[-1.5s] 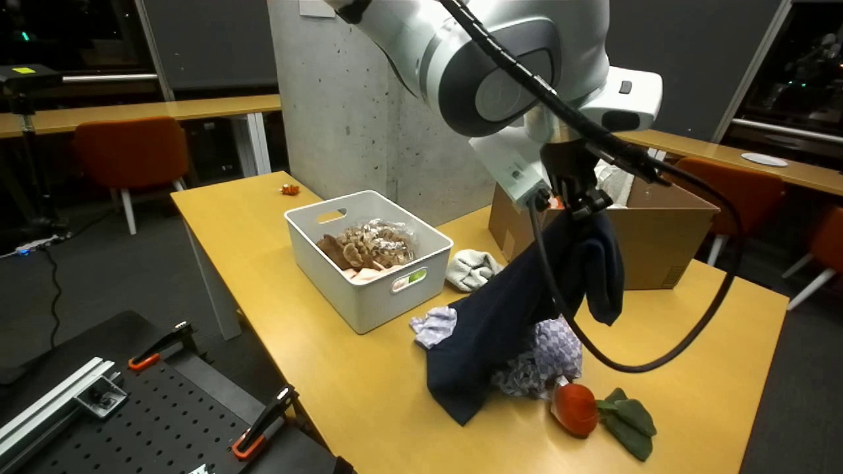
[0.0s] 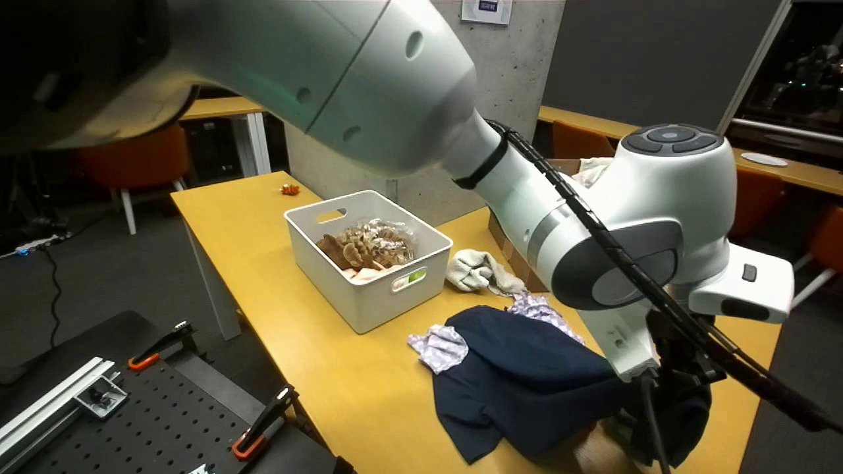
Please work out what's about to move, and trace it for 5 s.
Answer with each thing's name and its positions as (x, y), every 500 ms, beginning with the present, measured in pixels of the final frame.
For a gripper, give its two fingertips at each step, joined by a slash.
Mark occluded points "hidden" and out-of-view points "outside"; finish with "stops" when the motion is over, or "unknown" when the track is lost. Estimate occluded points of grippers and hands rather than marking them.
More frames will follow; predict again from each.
navy blue garment: (560, 384) (558, 386) (555, 387) (553, 388) (553, 390) (553, 392) (554, 398) (555, 403) stops
purple checkered cloth: (503, 342) (502, 343) (501, 343) (501, 344) (501, 344) (500, 346) (500, 350) (499, 355) (499, 358) stops
gripper: (674, 376)/(671, 372) (649, 362)/(642, 355) (677, 377)/(645, 345) (638, 352)/(597, 313) (584, 392)/(550, 349) (588, 424)/(555, 376) (590, 422)/(565, 384) (588, 429)/(581, 418) (603, 464)/(598, 456) (630, 470)/(606, 428) (635, 427)/(599, 373)

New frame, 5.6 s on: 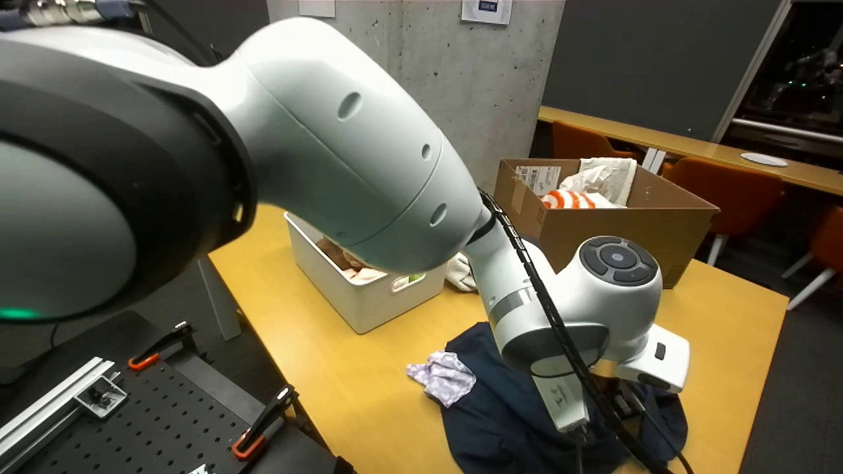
navy blue garment: (558, 407) (559, 407) (561, 411) (565, 415) (571, 402) (579, 380) (586, 358) (543, 263) (491, 155) (415, 112) (374, 138)
purple checkered cloth: (499, 362) (499, 362) (501, 363) (503, 365) (508, 367) (514, 368) (520, 369) (498, 329) (472, 283) (420, 251) (413, 258)
red plush vegetable with green leaves: hidden hidden hidden hidden hidden hidden hidden hidden (544, 107) (455, 62) (401, 91)
gripper: (611, 422)/(580, 372) (601, 438)/(573, 388) (604, 456)/(578, 404) (597, 450)/(578, 412) (603, 440)/(594, 421) (635, 405)/(625, 389) (632, 319)/(619, 306) (590, 212)/(577, 203) (523, 100)/(510, 95) (434, 48)/(421, 45) (388, 79)/(377, 76)

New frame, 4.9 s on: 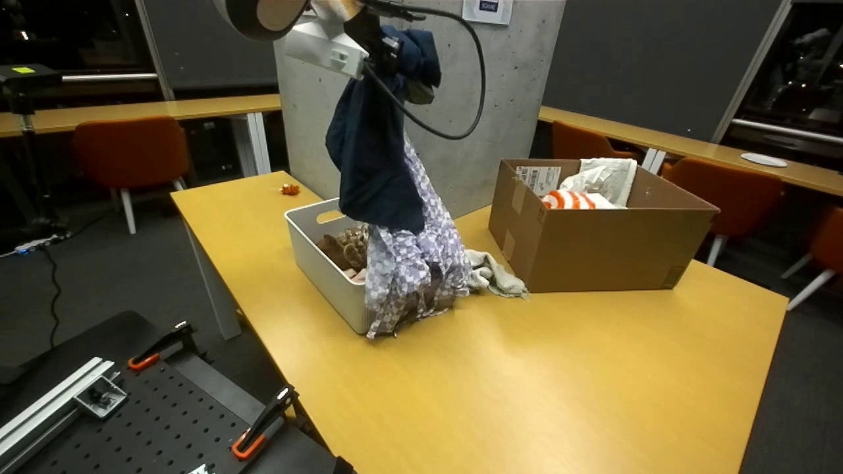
navy blue garment: (378, 130) (346, 191) (340, 229) (342, 238) (346, 243) (347, 245) (346, 246) (345, 246) (346, 245) stops
purple checkered cloth: (414, 257) (413, 268) (413, 279) (414, 282) (415, 283) (415, 283) (415, 284) (415, 284) (417, 283) (422, 274) (441, 249)
red plush vegetable with green leaves: (406, 82) (373, 155) hidden hidden hidden hidden hidden hidden hidden hidden hidden
gripper: (393, 73)/(381, 70) (357, 141)/(346, 138) (365, 211)/(355, 208) (372, 222)/(359, 216) (387, 221)/(359, 204) (416, 259)/(386, 237) (416, 280)/(387, 256) (411, 279)/(391, 262) (404, 271)/(401, 268) (431, 241)/(431, 240) (485, 185)/(485, 184)

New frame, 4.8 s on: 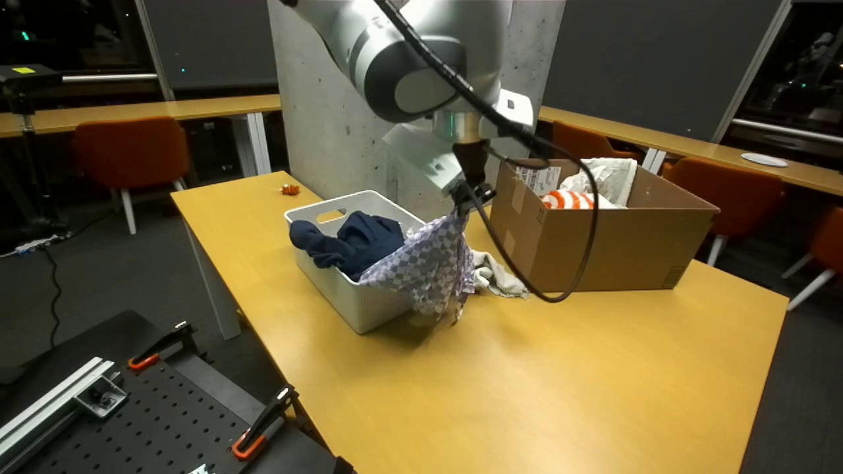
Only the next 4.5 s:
purple checkered cloth: (427, 263) (461, 228) (503, 201) (591, 227) (652, 309) (546, 324) (454, 338) (447, 349) stops
gripper: (461, 215)/(461, 215) (510, 123)/(509, 123) (567, 34)/(566, 34) outside (683, 92)/(682, 91) (523, 167)/(523, 167) (475, 281)/(475, 281) (459, 309)/(459, 308) (450, 319)/(447, 314) (469, 324)/(454, 300)

